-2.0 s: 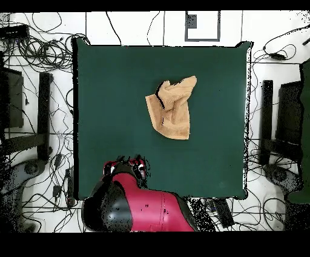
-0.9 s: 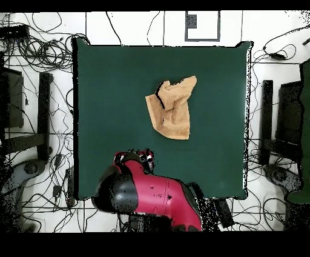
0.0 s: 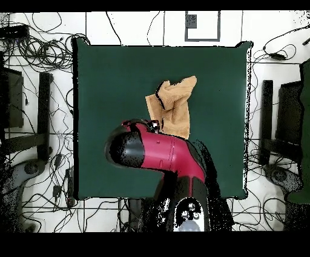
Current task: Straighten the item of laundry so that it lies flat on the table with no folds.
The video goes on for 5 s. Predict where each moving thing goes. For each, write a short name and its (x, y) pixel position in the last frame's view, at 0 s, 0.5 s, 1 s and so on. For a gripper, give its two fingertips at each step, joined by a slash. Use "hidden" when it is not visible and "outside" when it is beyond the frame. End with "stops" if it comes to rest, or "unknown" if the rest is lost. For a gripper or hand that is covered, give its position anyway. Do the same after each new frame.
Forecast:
gripper: (142, 120)/(153, 120) (146, 105)/(157, 105) (154, 94)/(165, 94) (166, 87)/(177, 88) (170, 80)/(181, 81) (163, 72)/(174, 72) (154, 67)/(164, 65) (146, 71)/(155, 66) (139, 67)/(148, 61) (141, 61)/(150, 55) (140, 62)/(149, 56)

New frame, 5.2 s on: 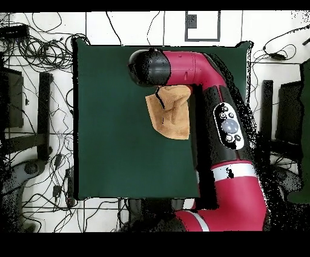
gripper: (141, 62)/(151, 56) (153, 65)/(162, 59) (160, 67)/(170, 61) (163, 68)/(173, 62) (167, 70)/(176, 64) (168, 72)/(177, 66) (165, 74)/(174, 69) (161, 76)/(170, 70) (160, 80)/(169, 74) (160, 84)/(169, 78) (162, 87)/(170, 82)

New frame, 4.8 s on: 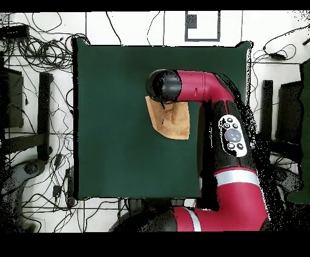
gripper: (161, 85)/(169, 80) (162, 88)/(170, 82) (164, 88)/(172, 83) (164, 88)/(173, 83) (164, 88)/(172, 83) (164, 89)/(172, 83) (164, 90)/(172, 85) (166, 90)/(174, 85) (174, 91)/(183, 87) (190, 94)/(199, 90) (198, 97)/(207, 93)

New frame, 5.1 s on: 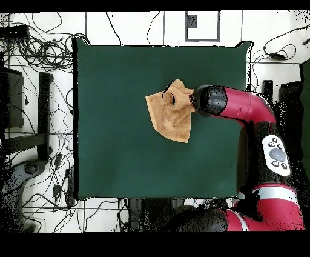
gripper: (198, 96)/(207, 93) (193, 95)/(202, 91) (186, 94)/(195, 90) (186, 96)/(195, 91) (185, 97)/(194, 93) (185, 95)/(194, 90) (182, 89)/(191, 85) (180, 94)/(190, 90) (182, 100)/(192, 96) (184, 106)/(195, 101) (180, 107)/(190, 103)

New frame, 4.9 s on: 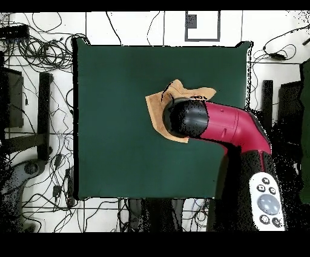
gripper: (182, 107)/(192, 103) (178, 110)/(188, 106) (173, 117)/(183, 113) (172, 118)/(182, 114) (172, 118)/(182, 114) (170, 117)/(180, 113) (168, 120)/(177, 116) (166, 122)/(175, 118) (166, 122)/(175, 118) (168, 119)/(177, 115) (170, 115)/(178, 111)

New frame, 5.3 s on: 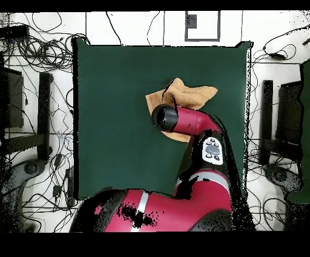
orange towel: (177, 107) (177, 107) (177, 107) (177, 107) (175, 104) (172, 100) (168, 95) (168, 95) (166, 99) (163, 106) (162, 109)
gripper: (169, 114)/(178, 111) (170, 115)/(178, 111) (170, 115)/(178, 111) (169, 115)/(178, 112) (169, 114)/(177, 111) (163, 105)/(171, 103) (158, 100)/(167, 98) (157, 100)/(166, 98) (155, 108)/(164, 106) (153, 118)/(162, 117) (151, 121)/(159, 119)

